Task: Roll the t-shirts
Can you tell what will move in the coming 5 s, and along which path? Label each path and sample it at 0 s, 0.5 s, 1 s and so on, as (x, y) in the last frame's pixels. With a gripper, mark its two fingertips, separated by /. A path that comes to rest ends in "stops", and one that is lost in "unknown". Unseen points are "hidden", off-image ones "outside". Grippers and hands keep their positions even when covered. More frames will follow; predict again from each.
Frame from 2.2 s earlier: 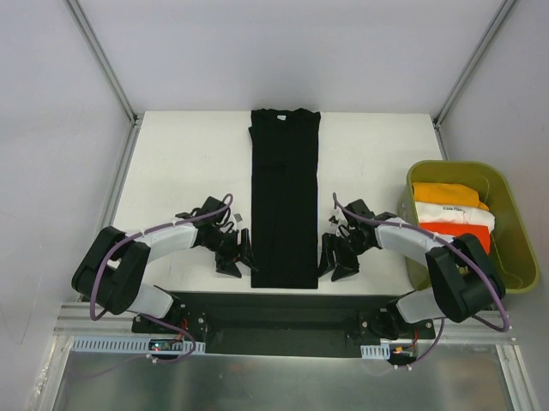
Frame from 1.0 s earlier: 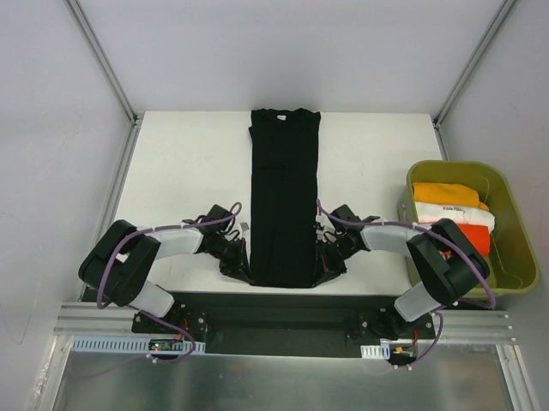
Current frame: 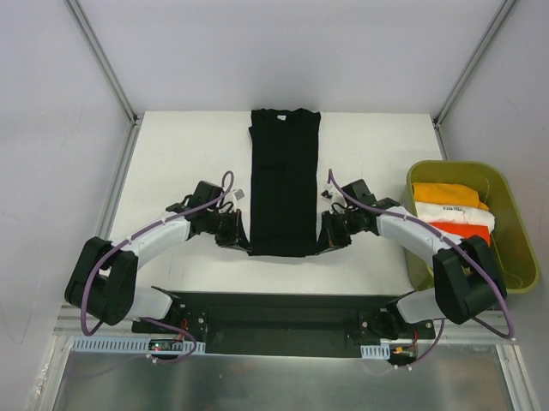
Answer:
robot's left gripper: (249, 247)/(250, 247) (245, 237)/(246, 237) (236, 218)/(247, 217) (247, 231)/(248, 231) (253, 239)/(254, 239) (262, 196)/(263, 196) (263, 230)/(264, 248) (258, 242)/(257, 247) (261, 237)/(261, 238) (262, 238)/(262, 239) (254, 231)/(256, 238)
robot's right gripper: (315, 252)/(315, 252) (311, 245)/(312, 245) (311, 229)/(319, 228) (304, 243)/(305, 242) (298, 249)/(299, 248) (303, 204)/(303, 204) (323, 202)/(334, 195) (333, 230)/(346, 216) (309, 258)/(312, 235) (300, 254)/(301, 232) (298, 239)/(298, 237)

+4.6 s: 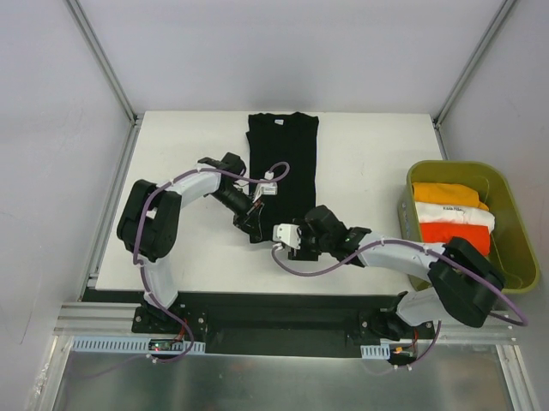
black t-shirt: (282, 178) (281, 174) (282, 177) (282, 179) (283, 181) (286, 192) (289, 201) (288, 199) (286, 196) stops
robot's left gripper: (262, 236)/(262, 237) (247, 231)/(249, 241) (242, 224)/(248, 254) (255, 219)/(261, 240) (264, 233)/(264, 235) (270, 248)/(271, 249) (273, 248)/(273, 249) (271, 245)/(272, 245) (252, 237)/(257, 240) (270, 238)/(268, 260) (268, 246)/(265, 257)
robot's right gripper: (297, 250)/(298, 231) (296, 235)/(296, 234) (297, 241)/(297, 239) (299, 242)/(299, 241) (300, 241)/(300, 240) (311, 256)/(311, 254) (313, 260)/(313, 259) (311, 252)/(310, 252) (306, 246)/(306, 245) stops

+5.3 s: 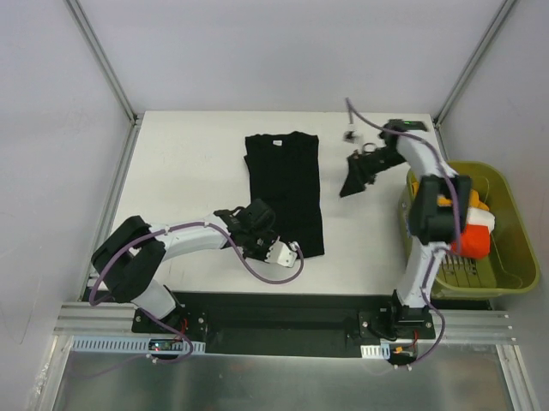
black t-shirt: (285, 195) (287, 192) (286, 191) (287, 195) (290, 210) (289, 209) (288, 208) stops
robot's left gripper: (266, 255)/(265, 257) (278, 239)/(277, 241) (274, 234)/(274, 235) (275, 234)/(275, 235) (268, 245)/(268, 246) (242, 226)/(246, 230) (262, 233)/(260, 255) (269, 244)/(266, 263) (271, 248)/(270, 252) (270, 250)/(270, 253) (272, 247)/(272, 248)
robot's right gripper: (339, 196)/(344, 190) (322, 252)/(324, 230) (305, 247)/(304, 229) (311, 241)/(311, 237) (309, 257)/(308, 254) (305, 252)/(304, 250) (303, 250)/(304, 250) (303, 249)/(304, 249) (299, 243)/(304, 242) (345, 216)/(359, 190) (321, 260)/(319, 230)

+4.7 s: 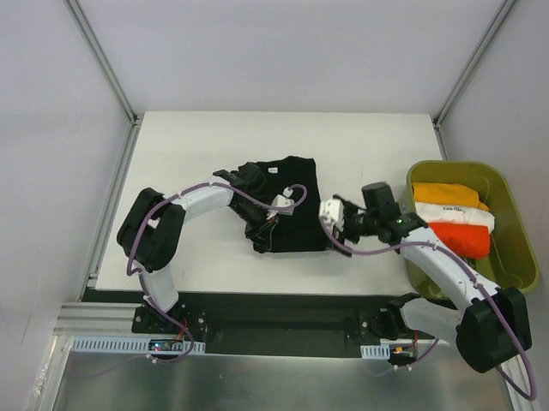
black t-shirt: (285, 205) (285, 207) (284, 209) (286, 219) (286, 220) (286, 220) (286, 219) (286, 218) (285, 216) (284, 220) (284, 222)
robot's left gripper: (272, 246)/(272, 248) (272, 246)/(272, 247) (267, 248)/(267, 249) (263, 249)/(264, 249) (262, 242)/(264, 242) (240, 207)/(247, 214) (263, 238)/(261, 260) (266, 245)/(263, 264) (269, 249)/(268, 253) (272, 253)/(272, 256) (272, 253)/(272, 255)
robot's right gripper: (325, 246)/(329, 216) (314, 258)/(310, 229) (308, 244)/(307, 240) (309, 255)/(309, 254) (308, 249)/(307, 249) (307, 248)/(307, 248) (307, 248)/(307, 248) (307, 248)/(307, 248) (329, 209)/(333, 198) (328, 261)/(327, 231) (315, 262)/(310, 232)

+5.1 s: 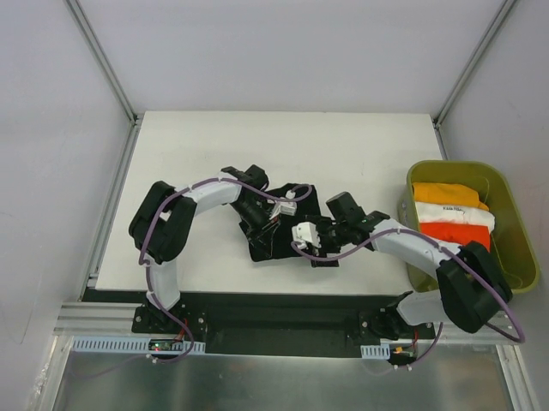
black t-shirt: (284, 223) (286, 224) (286, 231) (282, 229) (282, 229) (283, 230) (284, 230) (284, 228) (280, 224) (277, 222) (272, 220)
robot's left gripper: (272, 252)/(272, 254) (267, 249)/(267, 251) (265, 242)/(265, 242) (251, 234)/(253, 234) (248, 227)/(247, 243) (262, 245)/(257, 265) (259, 249)/(258, 253) (265, 253)/(265, 255) (267, 247)/(267, 248) (267, 239)/(267, 240) (264, 238)/(264, 239)
robot's right gripper: (314, 263)/(308, 235) (307, 250)/(306, 247) (309, 252)/(308, 250) (303, 248)/(303, 248) (303, 250)/(304, 249) (303, 250)/(304, 250) (304, 250)/(304, 250) (344, 182)/(357, 158) (325, 239)/(328, 209) (311, 248)/(306, 220) (301, 238)/(296, 211)

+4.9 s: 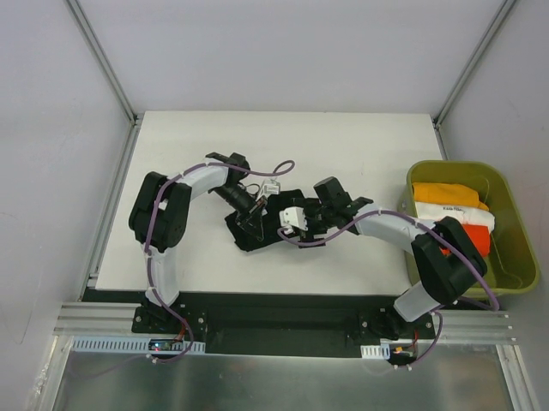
black t-shirt: (272, 220) (270, 222) (267, 224) (283, 246) (282, 252) (280, 253) stops
robot's left gripper: (264, 238)/(264, 239) (263, 239)/(263, 240) (259, 239)/(259, 240) (257, 247)/(257, 247) (253, 253)/(253, 253) (221, 232)/(225, 233) (237, 228)/(239, 249) (252, 245)/(250, 268) (254, 250)/(253, 271) (254, 256)/(253, 264) (254, 263)/(253, 270)
robot's right gripper: (302, 241)/(297, 213) (301, 237)/(295, 210) (297, 229)/(296, 222) (312, 256)/(309, 251) (309, 261)/(306, 258) (307, 262)/(307, 260) (303, 259)/(304, 258) (302, 259)/(304, 258) (302, 259)/(304, 258) (310, 237)/(316, 230) (338, 215)/(352, 185)

